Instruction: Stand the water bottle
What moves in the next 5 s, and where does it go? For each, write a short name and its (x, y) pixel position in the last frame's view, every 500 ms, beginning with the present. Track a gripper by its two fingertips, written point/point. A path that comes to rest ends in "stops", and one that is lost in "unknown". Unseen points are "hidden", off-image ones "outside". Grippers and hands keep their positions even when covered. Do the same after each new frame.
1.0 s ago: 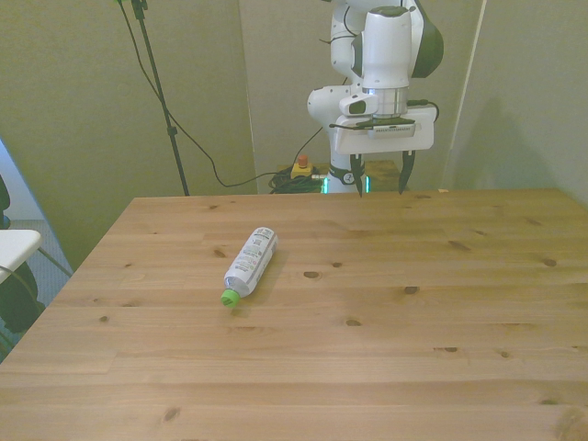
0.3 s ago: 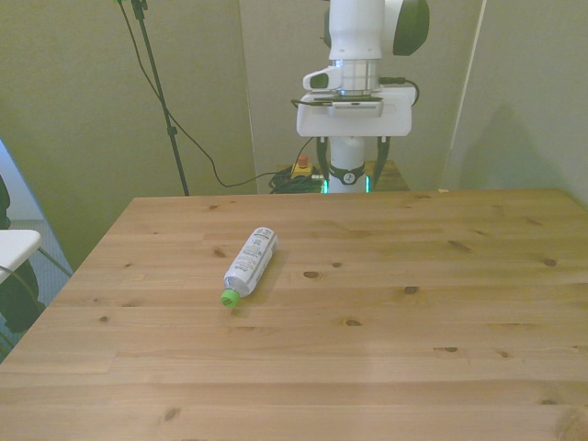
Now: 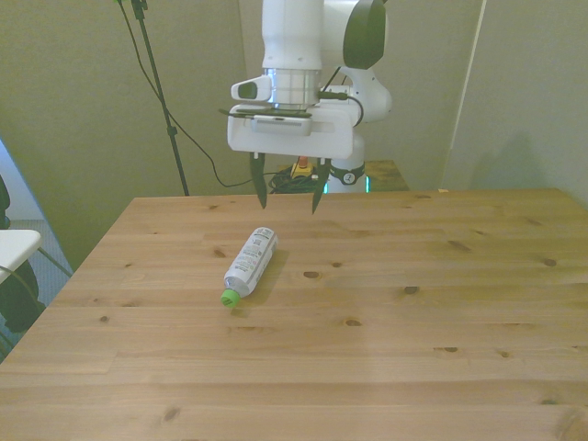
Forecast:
white water bottle with green cap: (251, 265) (251, 265) (251, 265) (251, 265) (253, 265) (255, 266) (307, 243) (365, 241) (373, 232) (361, 251) (327, 281)
robot gripper: (264, 209)/(313, 214) (223, 249)/(269, 261) (205, 283)/(249, 297) (210, 296)/(253, 309) (219, 301)/(253, 311) (230, 305)/(248, 310) (286, 259)/(309, 263) (347, 237)/(374, 243) (356, 208)/(383, 217) (340, 217)/(369, 227) (300, 245)/(328, 260)

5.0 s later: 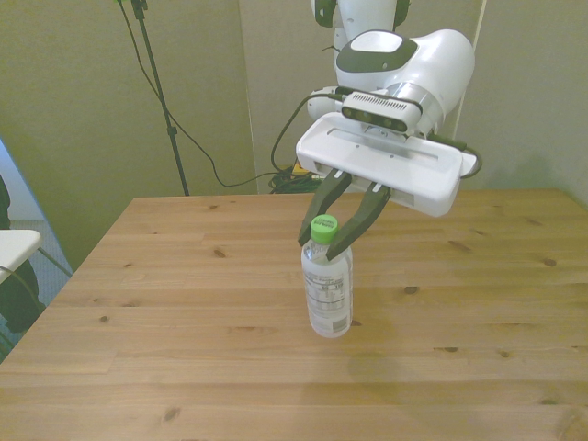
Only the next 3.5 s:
white water bottle with green cap: (327, 281) (321, 314) (315, 341) (311, 344) (311, 340) stops
robot gripper: (300, 245)/(328, 260) (294, 282)/(321, 299) (288, 312)/(315, 331) (283, 312)/(311, 334) (278, 289)/(321, 317) (274, 266)/(330, 299) (298, 231)/(353, 256) (316, 208)/(368, 226)

